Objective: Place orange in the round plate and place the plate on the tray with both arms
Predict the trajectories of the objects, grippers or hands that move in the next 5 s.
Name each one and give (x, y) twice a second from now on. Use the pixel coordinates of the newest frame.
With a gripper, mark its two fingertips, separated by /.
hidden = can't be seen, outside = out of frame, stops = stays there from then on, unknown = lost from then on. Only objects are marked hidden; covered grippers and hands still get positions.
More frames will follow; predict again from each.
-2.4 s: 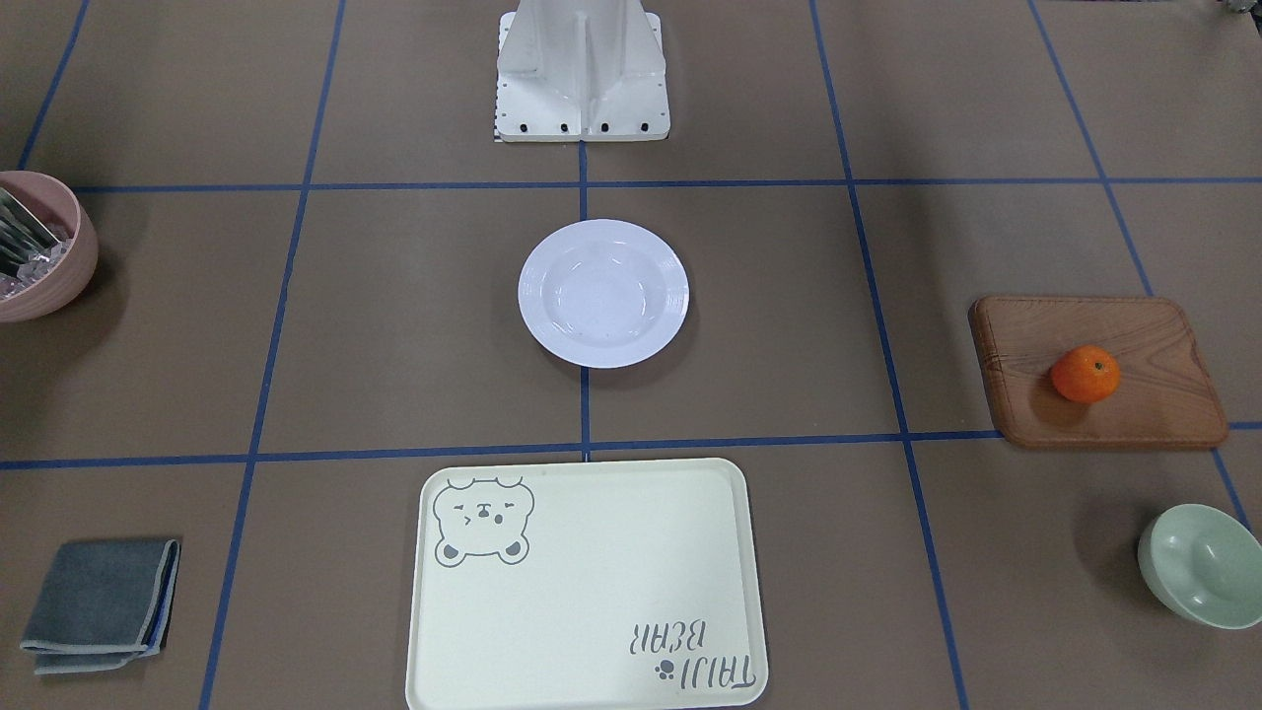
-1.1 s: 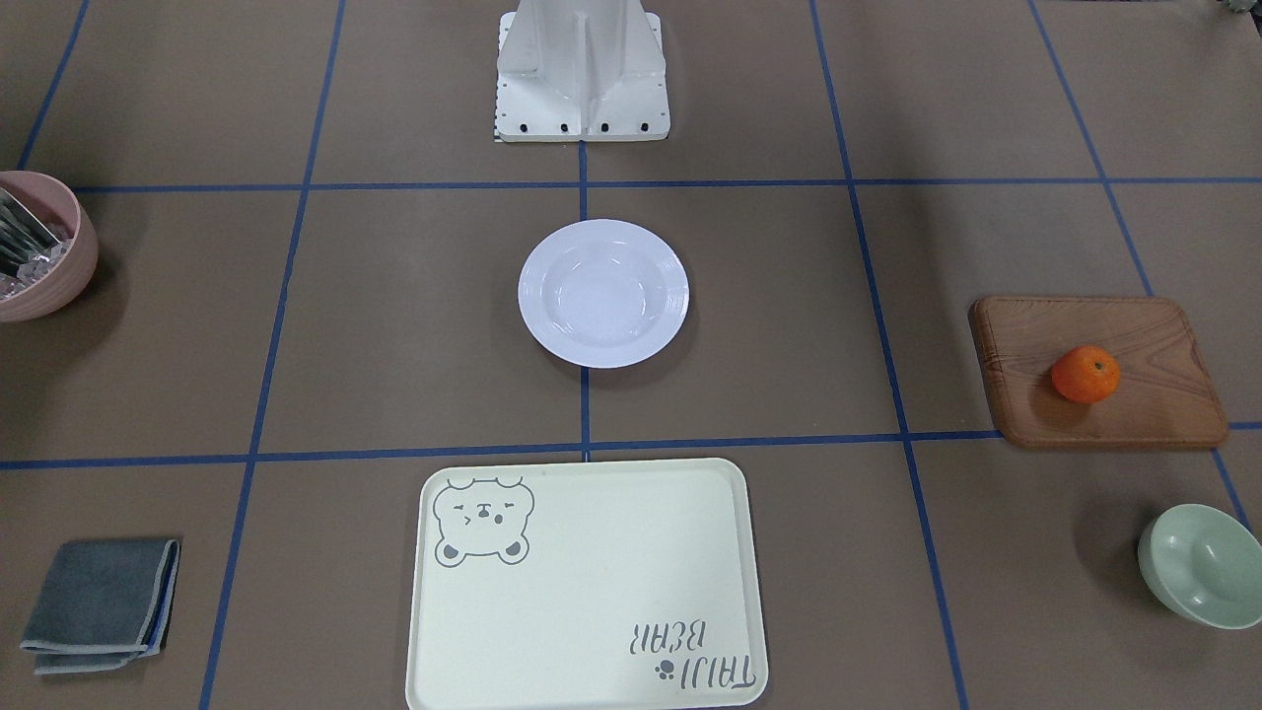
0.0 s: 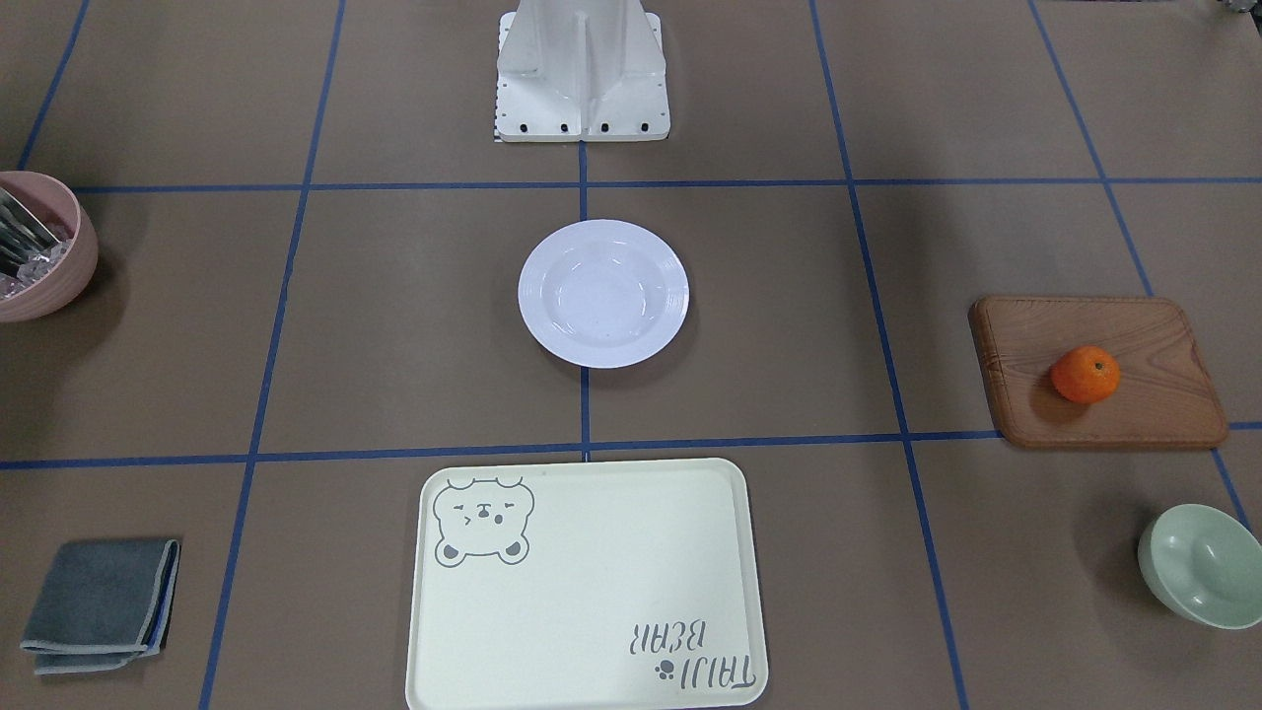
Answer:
orange: (1085, 375) (1085, 375) (1085, 375) (1085, 375) (1080, 373) (1072, 369) (1065, 366) (935, 347) (767, 324) (632, 304) (618, 297)
robot's left gripper: outside (1247, 319)/(1177, 317) (1160, 354)/(1096, 358) (1130, 365)/(1067, 368) (1122, 378)/(1059, 382) (1116, 378)/(1056, 381) (1093, 369)/(1045, 371) (1000, 372)/(947, 379) (735, 313)/(683, 327) (653, 299)/(604, 312) (638, 293)/(591, 304)

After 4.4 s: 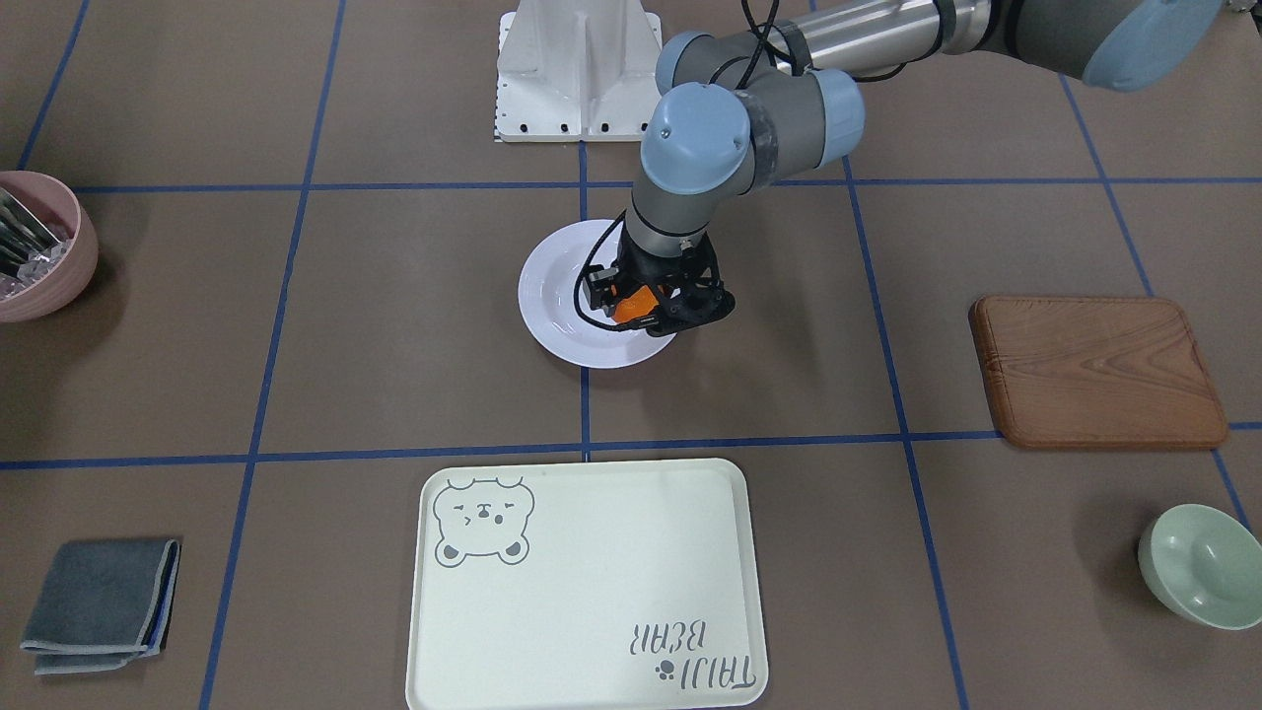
orange: (635, 306) (621, 299) (611, 293) stops
robot's left gripper: (661, 295)/(610, 309) (640, 295)/(592, 307) (636, 285)/(585, 297) (679, 294)/(614, 308) (840, 358)/(770, 371) (947, 392)/(875, 414) (1018, 389)/(939, 398) (1032, 377)/(954, 380) stops
robot's right gripper: outside outside outside outside (213, 328)/(136, 334) (416, 325)/(355, 335) (501, 309)/(453, 325) (532, 298)/(492, 316) (541, 290)/(505, 308) (554, 281)/(517, 298) (565, 277)/(528, 294)

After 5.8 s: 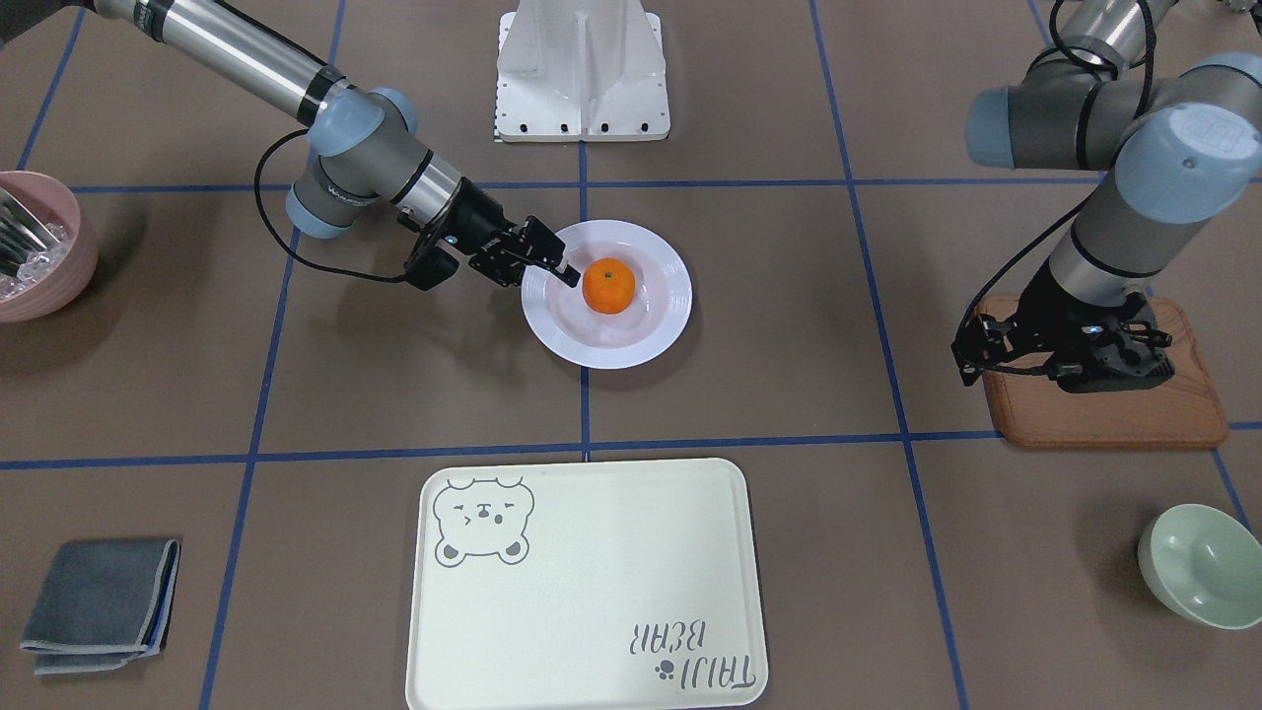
orange: (609, 286) (642, 289) (665, 325) (668, 435) (662, 523) (634, 561) (607, 598) stops
white round plate: (607, 294) (631, 290) (647, 319) (647, 425) (638, 509) (609, 547) (582, 584) stops
robot's left gripper: (1045, 374)/(967, 378) (1046, 373)/(968, 377) (1047, 373)/(969, 378) (1048, 374)/(970, 379) (1049, 374)/(971, 379) (1049, 375)/(972, 380) (1054, 376)/(976, 381) (1070, 379)/(992, 386) (1217, 364)/(1131, 360) outside outside
robot's right gripper: (578, 279)/(545, 294) (576, 287)/(572, 289) (600, 282)/(597, 283) (600, 369)/(595, 369) (579, 498)/(574, 497) (550, 535)/(545, 532) (517, 547)/(488, 532) (363, 511)/(291, 489) (23, 442)/outside outside outside

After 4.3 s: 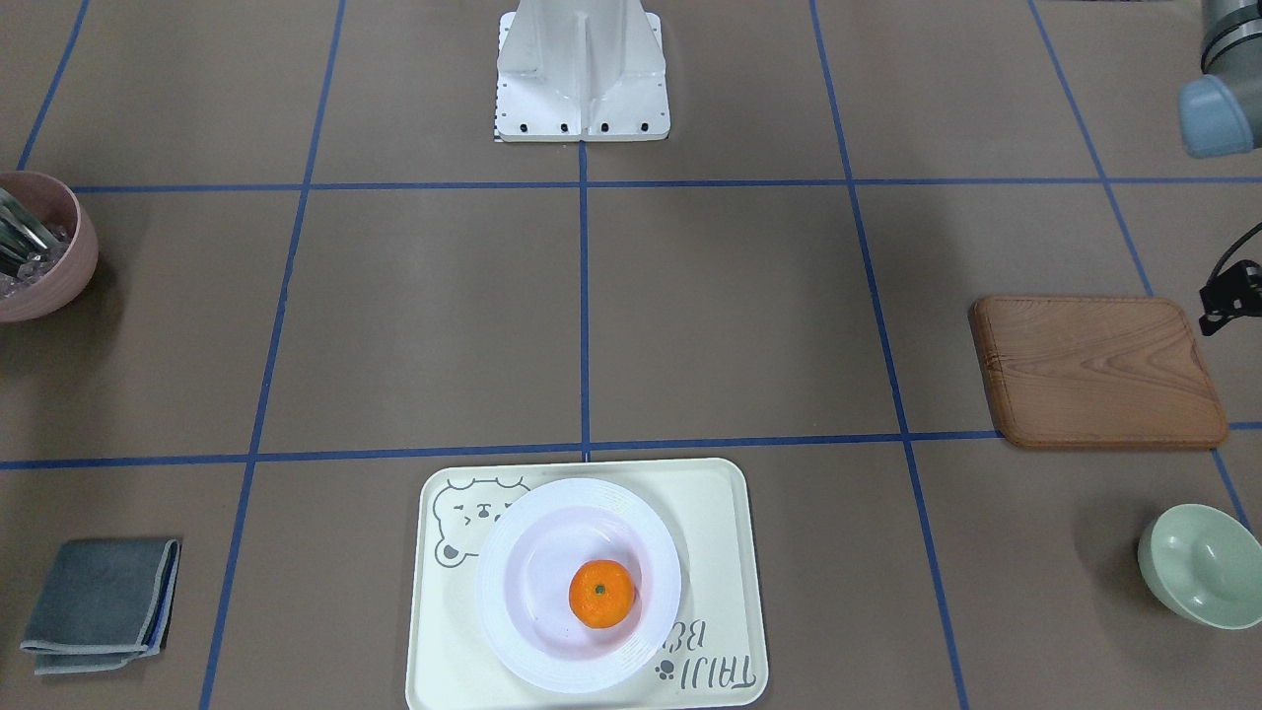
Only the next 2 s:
robot's left gripper: outside/(1210, 327) outside outside stops

